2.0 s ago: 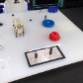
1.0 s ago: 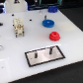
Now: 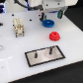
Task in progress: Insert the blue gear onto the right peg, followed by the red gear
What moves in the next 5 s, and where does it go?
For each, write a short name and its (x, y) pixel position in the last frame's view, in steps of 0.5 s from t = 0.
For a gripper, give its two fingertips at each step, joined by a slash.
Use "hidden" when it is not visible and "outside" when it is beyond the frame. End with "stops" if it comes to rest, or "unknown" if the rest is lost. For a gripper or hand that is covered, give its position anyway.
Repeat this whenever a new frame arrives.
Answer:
blue gear: (48, 23) (48, 23) (49, 23) (51, 22) (52, 21) (53, 20) (56, 20) (57, 25) (57, 33) (56, 41) (55, 45)
gripper: (38, 22)/(56, 20) (38, 29)/(55, 28) (38, 29)/(55, 28) (41, 29)/(52, 28) (43, 26)/(54, 25) (44, 24)/(57, 23) (45, 23)/(60, 22) (46, 28)/(63, 27) (45, 39)/(64, 37) (46, 50)/(64, 48) (41, 53)/(60, 51)

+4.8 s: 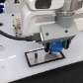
blue gear: (55, 46) (54, 45) (52, 46) (52, 46) (52, 46) (52, 46) (52, 46) (52, 46) (53, 47) (53, 48) (53, 46)
gripper: (42, 53)/(60, 51) (40, 53)/(59, 51) (37, 54)/(56, 52) (37, 53)/(56, 51) (36, 55)/(55, 53) (37, 54)/(56, 52) (36, 54)/(55, 52) (36, 54)/(55, 52) (38, 54)/(58, 52) (38, 56)/(58, 54) (39, 55)/(58, 53)

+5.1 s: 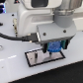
blue gear: (54, 46) (53, 45) (53, 46) (53, 47) (53, 48) (52, 51) (51, 53) stops
gripper: (39, 54)/(58, 51) (38, 52)/(57, 50) (37, 54)/(56, 52) (39, 54)/(59, 52) (38, 56)/(57, 53) (37, 61)/(55, 59) (38, 64)/(56, 61) (39, 52)/(67, 48) (39, 38)/(65, 35) (42, 34)/(65, 32) (42, 40)/(64, 38)

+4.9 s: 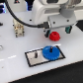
red gear: (55, 36) (55, 36) (56, 36) (58, 35) (60, 34) (63, 32) (63, 34) (60, 38) (58, 42) (57, 46) (56, 47)
gripper: (43, 39)/(64, 36) (42, 44)/(63, 42) (42, 44)/(63, 42) (46, 44)/(60, 42) (51, 40)/(61, 38) (55, 36)/(67, 35) (53, 38)/(66, 37) (49, 44)/(63, 43) (45, 52)/(59, 50) (44, 53)/(58, 51) (43, 52)/(57, 50)

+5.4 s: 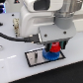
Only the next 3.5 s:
red gear: (55, 47) (55, 46) (54, 47) (54, 47) (53, 47) (53, 47) (53, 46) (54, 46)
gripper: (42, 53)/(56, 52) (43, 52)/(57, 51) (41, 53)/(55, 52) (40, 54)/(54, 52) (40, 51)/(54, 50) (39, 54)/(53, 52) (40, 52)/(54, 51) (40, 52)/(54, 51)

